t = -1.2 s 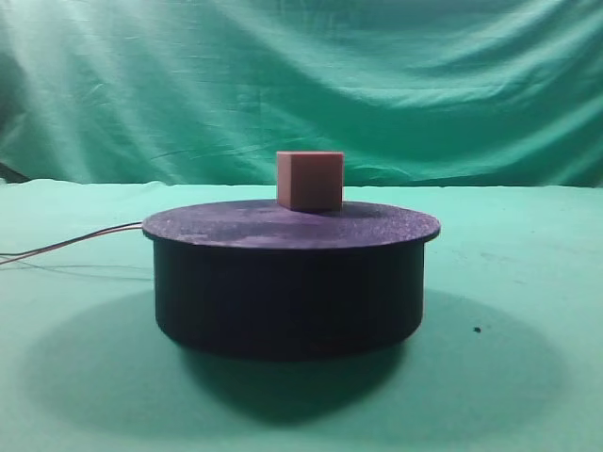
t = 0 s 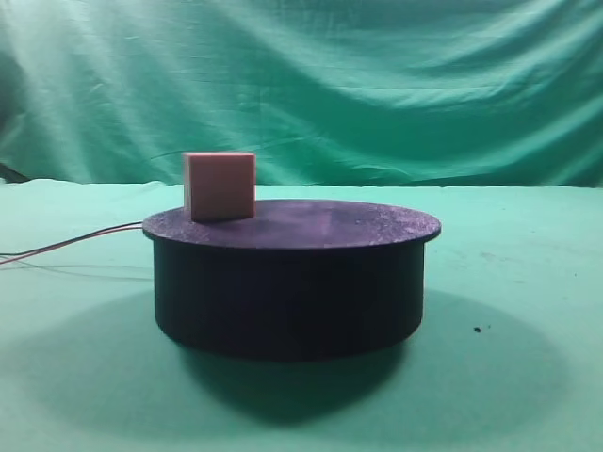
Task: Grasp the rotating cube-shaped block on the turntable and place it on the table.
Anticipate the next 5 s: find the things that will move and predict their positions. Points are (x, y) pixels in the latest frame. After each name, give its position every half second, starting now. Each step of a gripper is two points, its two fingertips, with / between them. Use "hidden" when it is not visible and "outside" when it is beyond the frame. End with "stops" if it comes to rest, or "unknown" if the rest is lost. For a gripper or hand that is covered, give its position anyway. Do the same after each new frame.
pink cube block: (219, 186) (218, 192) (261, 196) (323, 196) (361, 191) (378, 165) (433, 180) (524, 241) (586, 283) stops
black robot gripper: outside outside outside outside (415, 127)/(531, 141) (337, 157)/(436, 163) (387, 171)/(456, 166) (454, 185)/(544, 188) (499, 194)/(601, 202) outside outside

